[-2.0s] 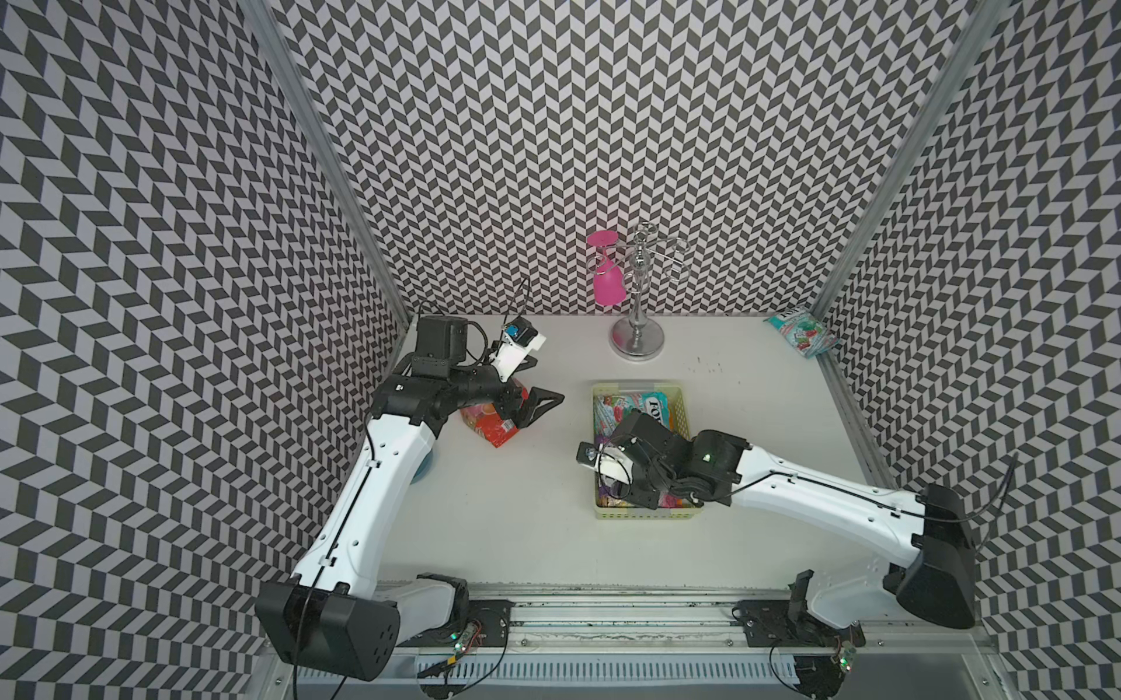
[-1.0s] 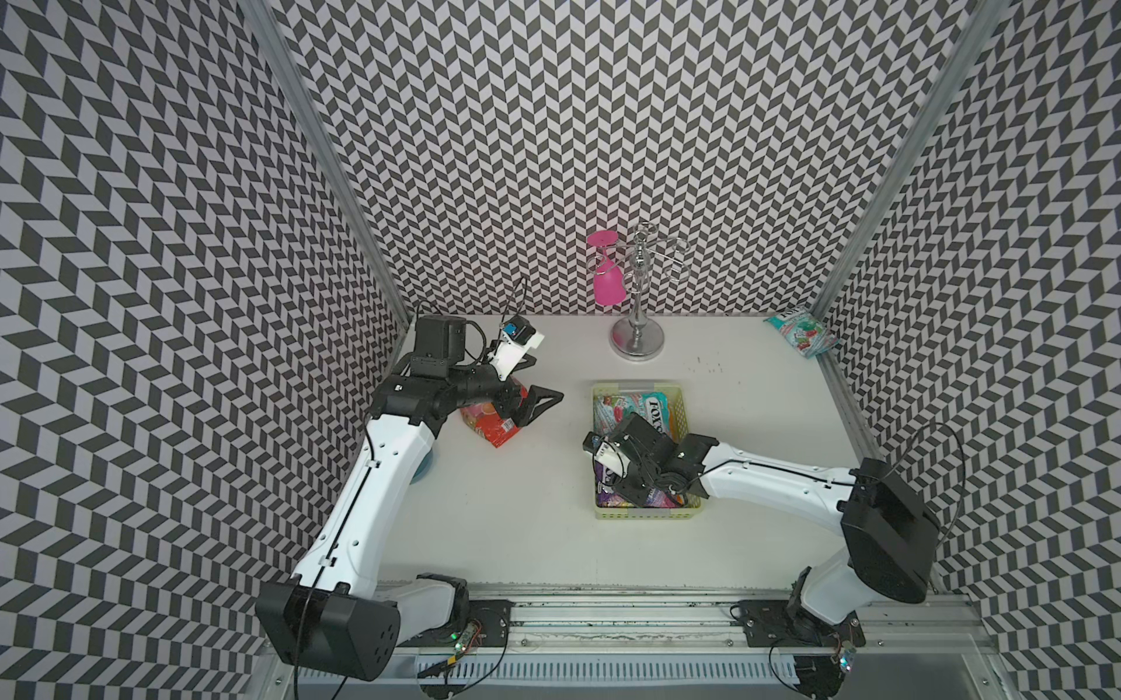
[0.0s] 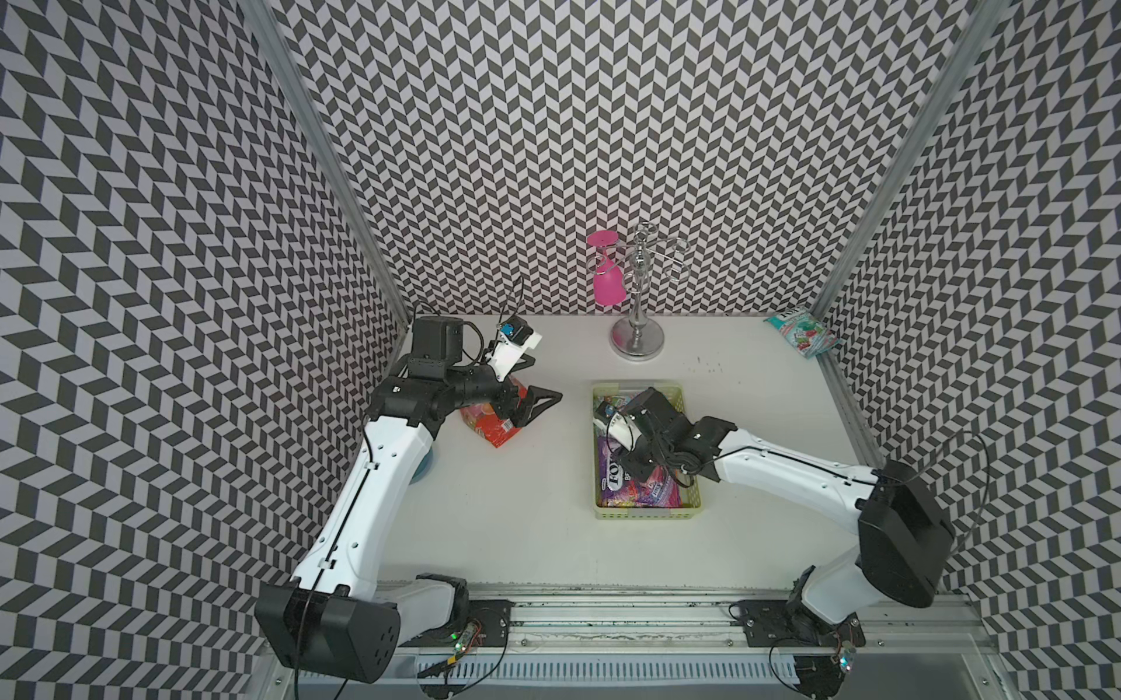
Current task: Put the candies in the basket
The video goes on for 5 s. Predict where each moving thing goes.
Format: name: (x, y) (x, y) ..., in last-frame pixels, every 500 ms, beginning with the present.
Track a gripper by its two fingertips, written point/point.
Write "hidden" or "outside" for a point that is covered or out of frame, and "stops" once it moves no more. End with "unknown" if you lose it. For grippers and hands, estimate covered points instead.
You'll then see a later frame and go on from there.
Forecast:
robot's right gripper: (615, 458)/(626, 442) (673, 369)/(706, 357) (737, 311)/(779, 321) (767, 306)/(798, 330) (776, 286)/(797, 313) (770, 300)/(789, 327) (747, 326)/(769, 353) (792, 278)/(813, 307) (779, 301)/(799, 328) (752, 331)/(773, 358) (832, 316)/(850, 350)

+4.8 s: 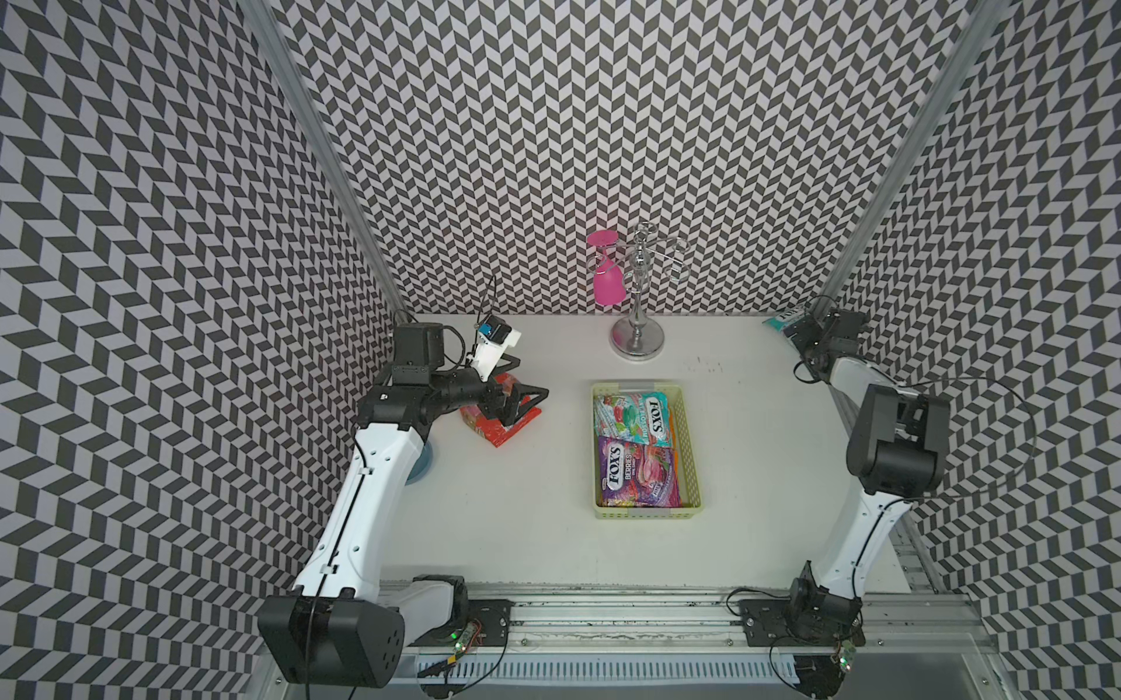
robot's left gripper: (519, 362)/(546, 392) (519, 362)/(546, 392) (516, 363)/(543, 390) (516, 363)/(543, 390) (516, 363)/(543, 390) (516, 363)/(543, 390) (517, 364)/(544, 390) (517, 365)/(544, 390) (516, 365)/(544, 390) (516, 364)/(544, 390) (540, 348)/(568, 384)
robot's right gripper: (794, 326)/(814, 358) (827, 324)/(842, 355) (818, 323)/(829, 350) (807, 331)/(807, 332) (804, 327)/(811, 338) (834, 326)/(844, 347) (821, 344)/(829, 362) (818, 339)/(823, 350) (816, 344)/(817, 345) (815, 328)/(815, 329) (807, 310)/(807, 311)

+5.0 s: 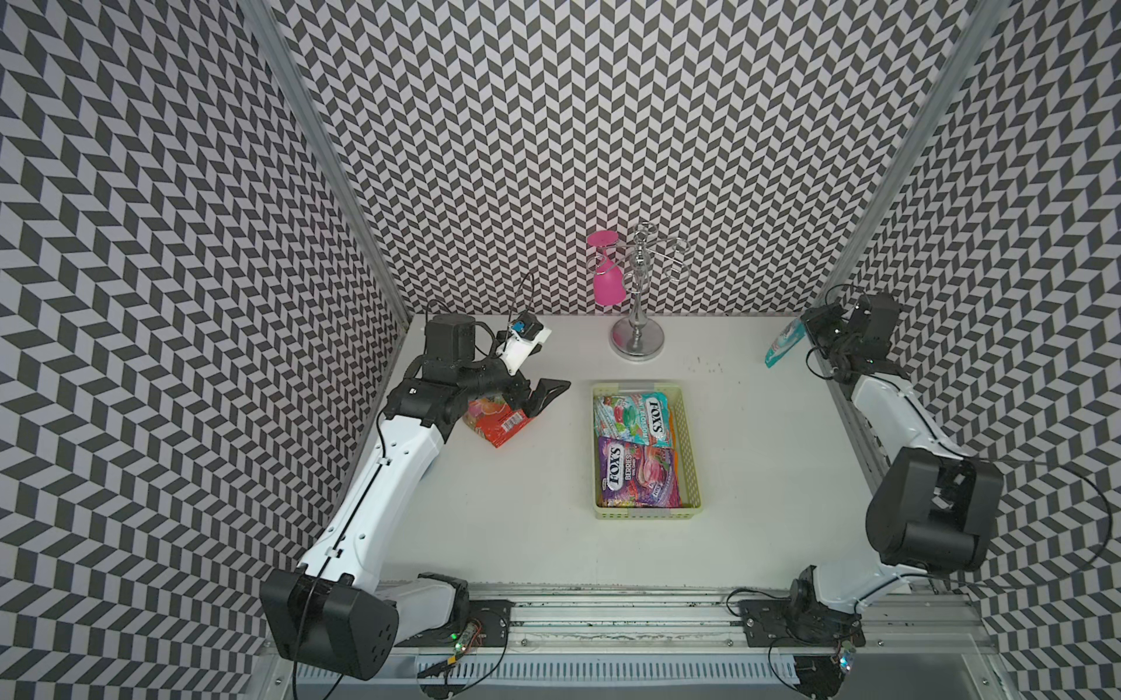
teal candy bag: (788, 339) (716, 338) (669, 364) (613, 389) (629, 409) stops
robot's left gripper: (540, 348)/(568, 384) (520, 347)/(553, 380) (506, 354)/(540, 384) (506, 356)/(538, 385) (505, 357)/(538, 386) (502, 359)/(535, 386) (486, 379)/(524, 395) (462, 390)/(502, 392) (453, 422)/(488, 409) (462, 433)/(493, 416) (473, 422)/(488, 413)
robot's right gripper: (807, 310)/(807, 311) (729, 302)/(729, 303) (663, 333)/(664, 334) (617, 366)/(618, 366) (654, 404)/(655, 404) (658, 410)/(659, 411) (658, 409)/(665, 414) (657, 395)/(666, 399) (629, 409)/(637, 412) (643, 394)/(652, 396) (707, 384)/(730, 393)

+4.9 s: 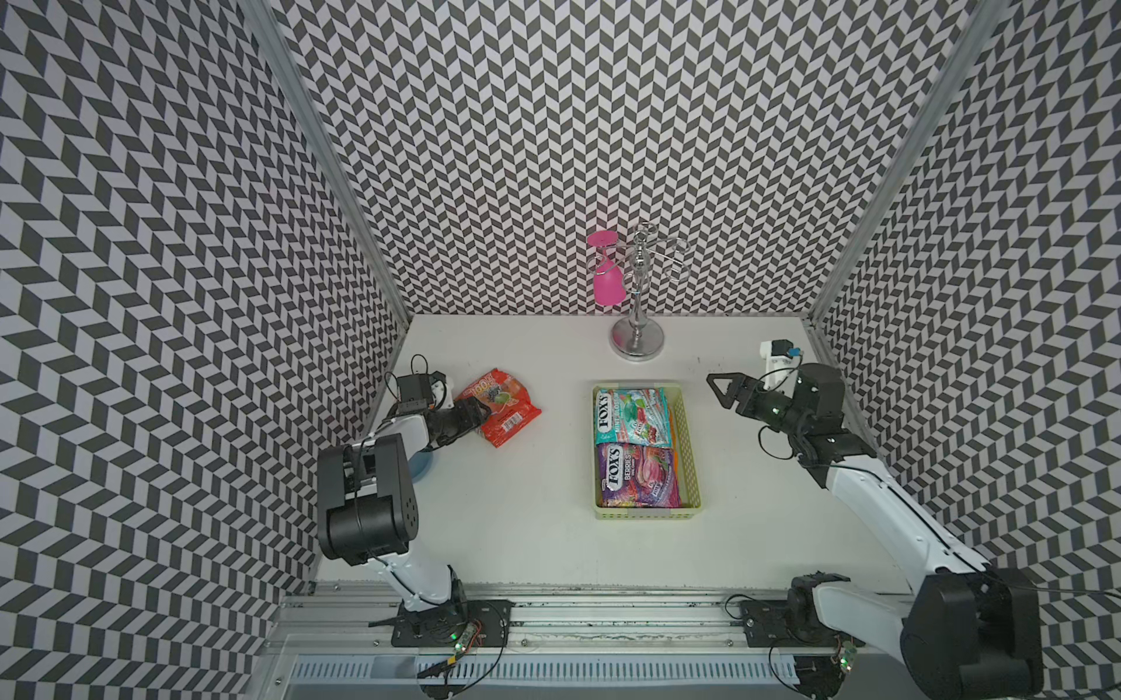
red candy bag: (497, 408) (502, 402) (527, 377) (587, 400) (623, 440) (643, 473) stops
robot's left gripper: (469, 424)/(491, 411) (483, 410)/(483, 410) (512, 367)/(513, 368) (568, 393)/(568, 395) (628, 430)/(627, 431) (638, 447)/(638, 448) (649, 448)/(645, 461) (626, 394)/(626, 430) (601, 412)/(610, 443) stops
robot's right gripper: (706, 377)/(727, 384) (708, 381)/(736, 388) (713, 378)/(744, 379) (709, 384)/(740, 378) (681, 427)/(706, 406) (667, 458)/(685, 440) (672, 464)/(679, 459) (667, 456)/(672, 455) (666, 458)/(673, 459) (666, 451)/(681, 453) (657, 442)/(667, 444)

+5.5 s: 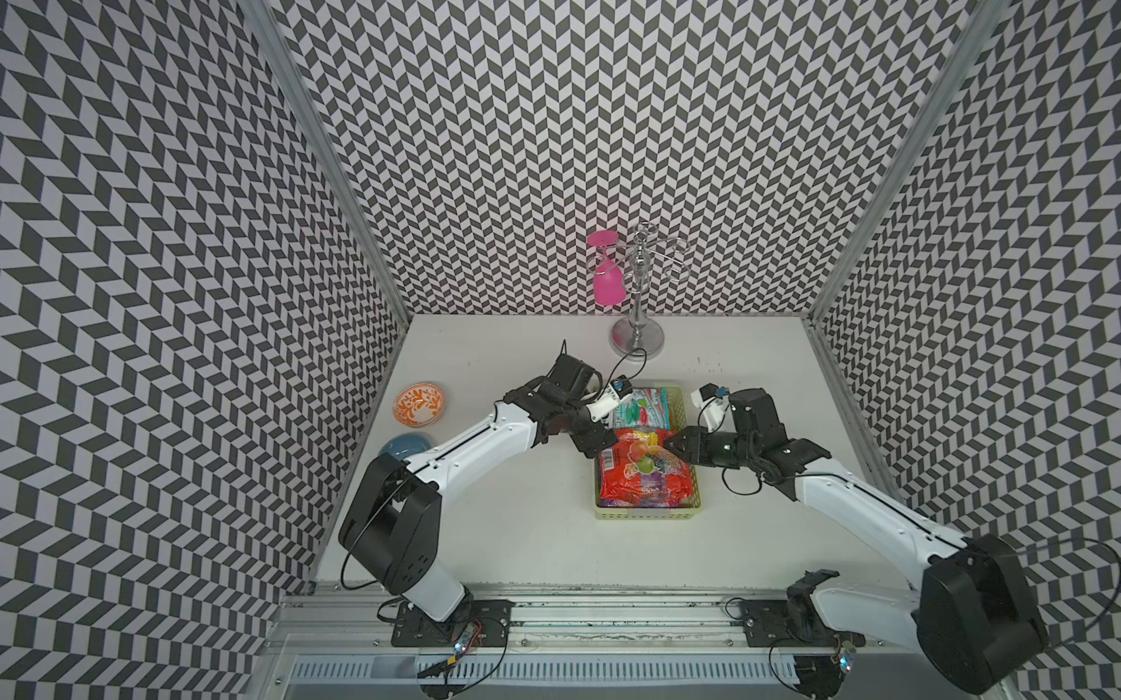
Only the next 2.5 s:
robot's left gripper: (597, 411)/(616, 442) (524, 351)/(560, 379) (480, 370)/(520, 382) (455, 396)/(498, 399) stops
robot's right gripper: (663, 444)/(673, 446) (687, 385)/(721, 382) (731, 363)/(781, 362) (748, 392)/(798, 396) (752, 399)/(800, 403) (744, 400)/(790, 402)

